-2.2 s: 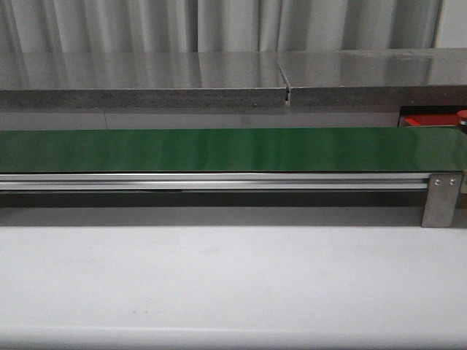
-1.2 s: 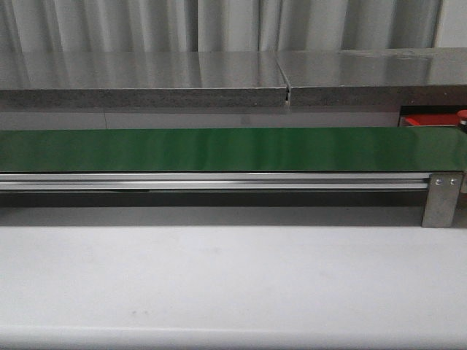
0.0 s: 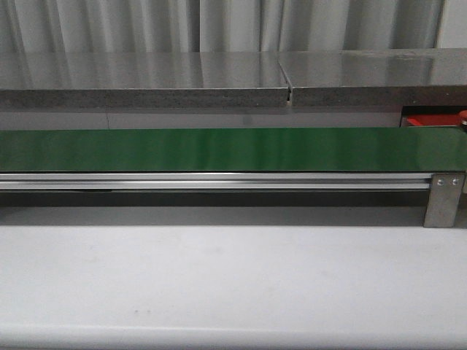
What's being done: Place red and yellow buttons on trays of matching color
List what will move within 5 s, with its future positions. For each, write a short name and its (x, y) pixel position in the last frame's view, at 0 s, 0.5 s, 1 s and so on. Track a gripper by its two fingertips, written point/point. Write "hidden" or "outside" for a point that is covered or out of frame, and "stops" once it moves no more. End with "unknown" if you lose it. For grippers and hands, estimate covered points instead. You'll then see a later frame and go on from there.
yellow push button: hidden hidden hidden hidden hidden hidden hidden hidden hidden (6, 136) (16, 131)

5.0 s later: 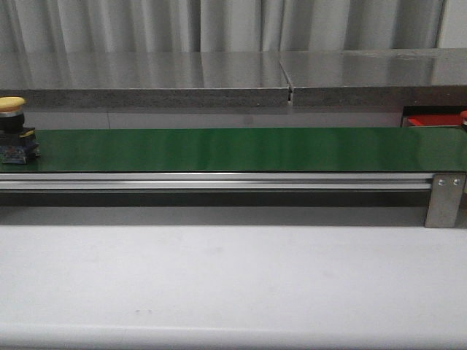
yellow push button: (16, 131) (28, 131) (40, 131) (53, 131) (69, 131) (84, 131) (97, 131) (112, 131) (130, 131) (146, 131) (162, 131)

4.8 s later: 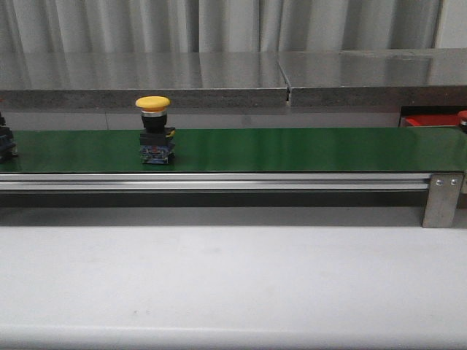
yellow push button: (156, 131) (172, 131) (187, 131) (202, 131) (217, 130) (233, 127) (255, 111) (277, 96) (314, 82) (371, 75) hidden
red push button: (1, 134) (9, 130) (21, 130) (35, 130) (49, 129) (64, 129) (78, 129) (93, 129) (108, 129) (123, 129) (139, 129)
robot's right gripper: outside outside outside outside (333, 4)/(376, 5) (265, 47)/(305, 46) (240, 94)/(277, 90) (245, 113)/(268, 109) (291, 61)/(318, 58) (408, 53)/(441, 50) outside

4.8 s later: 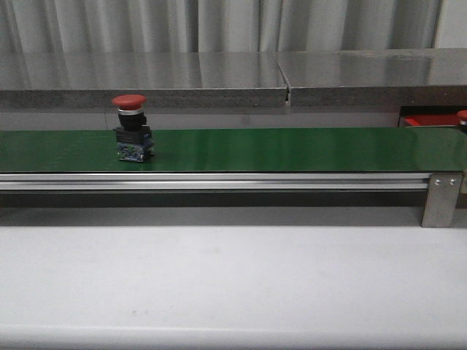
red push button: (133, 129) (148, 129) (163, 129) (178, 129) (193, 129) (209, 128) (224, 128) (241, 128) (257, 128) (272, 128) (287, 128)
robot's right gripper: outside outside outside outside outside outside outside outside (374, 52)/(423, 45) (317, 82)/(355, 75) (287, 115)/(321, 107)

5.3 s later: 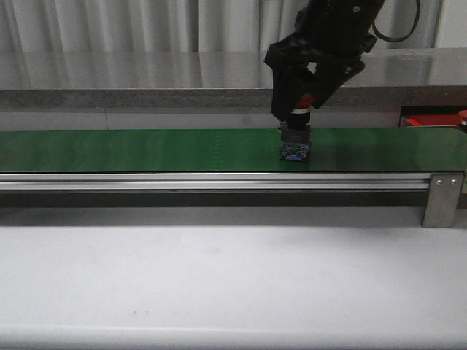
red push button: (296, 128) (363, 98) (417, 74) hidden hidden hidden hidden hidden hidden hidden hidden
robot's right gripper: (282, 109)/(309, 103) (303, 92)/(326, 89) (431, 53)/(461, 52) outside outside outside outside outside outside outside outside

